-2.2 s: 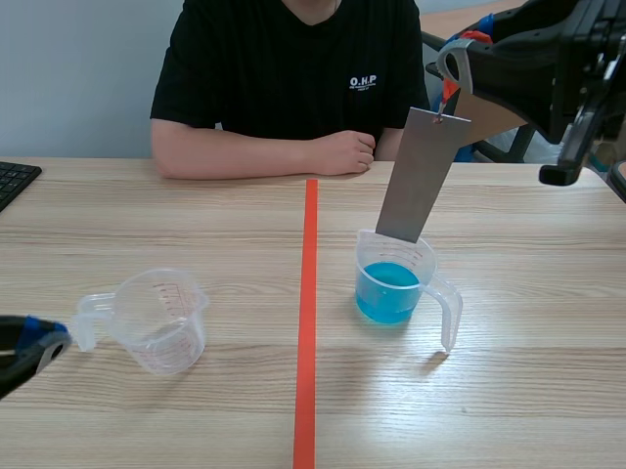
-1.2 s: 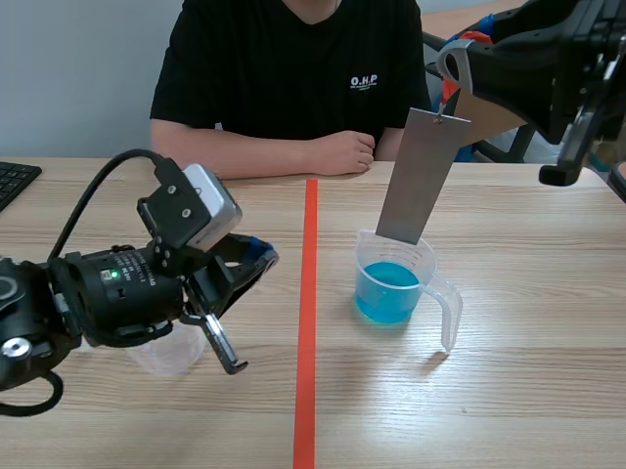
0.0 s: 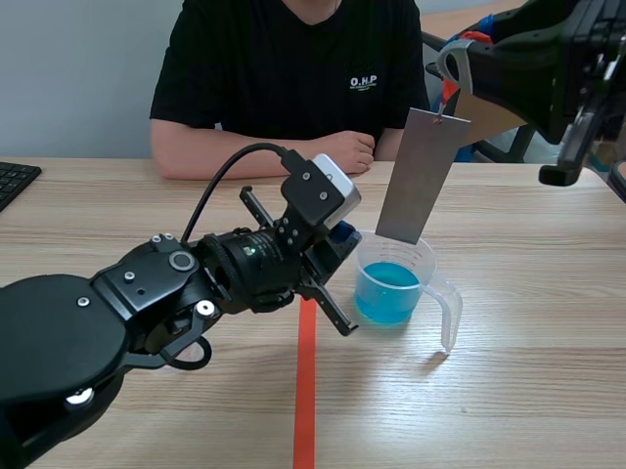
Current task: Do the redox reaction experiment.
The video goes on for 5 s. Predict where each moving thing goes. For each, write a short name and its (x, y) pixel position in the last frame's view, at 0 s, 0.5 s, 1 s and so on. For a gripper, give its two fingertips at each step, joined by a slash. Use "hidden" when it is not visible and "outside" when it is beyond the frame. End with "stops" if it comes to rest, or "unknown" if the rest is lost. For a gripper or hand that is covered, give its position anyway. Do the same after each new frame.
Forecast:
metal plate with red clip: (422, 174) (422, 174) (422, 174) (422, 174) (422, 174) (409, 167) (397, 160) (343, 159) (230, 166) (143, 192) (114, 222)
robot's left gripper: (349, 231)/(349, 231) (349, 232)/(349, 232) (349, 232)/(349, 232) (329, 237)/(329, 237) (214, 278)/(214, 278) (50, 427)/(50, 427) outside outside outside outside outside
robot's right gripper: (449, 63)/(450, 60) (449, 63)/(450, 60) (449, 63)/(450, 60) (449, 63)/(450, 60) (449, 63)/(450, 60) (449, 63)/(450, 60) (444, 52)/(446, 49) (368, 41)/(370, 39) (217, 36)/(218, 33) (73, 53)/(75, 49) (40, 107)/(42, 104)

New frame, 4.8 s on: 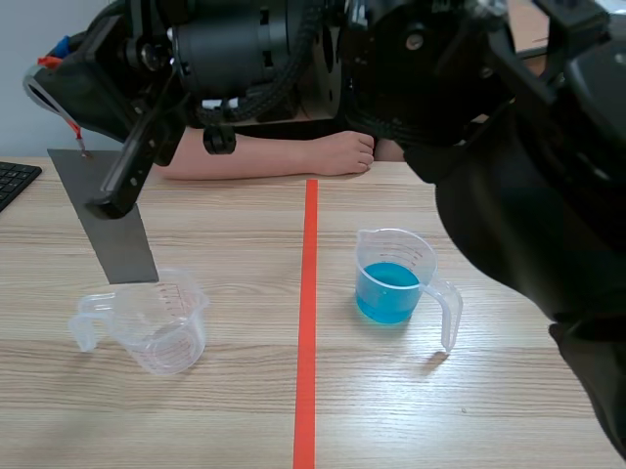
metal plate with red clip: (110, 213) (121, 234) (137, 249) (154, 295) (148, 315) (144, 331) (144, 334) (145, 337) (145, 337) (148, 329) (150, 333)
robot's left gripper: outside outside outside outside outside outside outside outside outside outside/(82, 327) (32, 187)/(102, 252)
robot's right gripper: (44, 87)/(47, 84) (57, 125)/(59, 122) (86, 149)/(88, 146) (109, 215)/(110, 213) (103, 247)/(122, 214) (2, 254)/(86, 170) (104, 239)/(177, 147) (325, 234)/(391, 162) (444, 305)/(520, 228) (467, 354)/(546, 267) (467, 352)/(546, 265)

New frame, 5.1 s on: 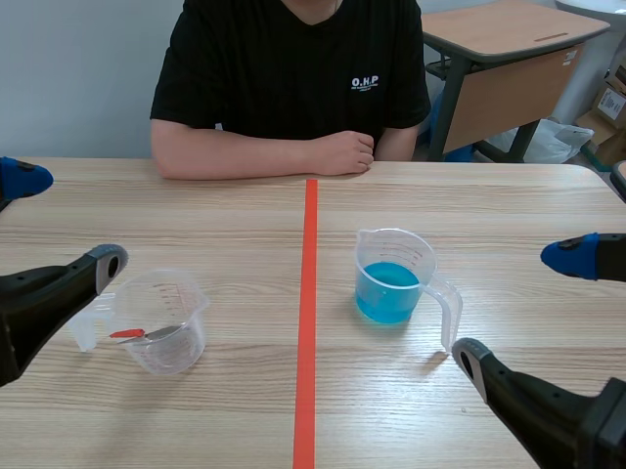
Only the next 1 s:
robot's left gripper: (36, 177)/(107, 241) (82, 183)/(149, 247) (87, 189)/(153, 250)

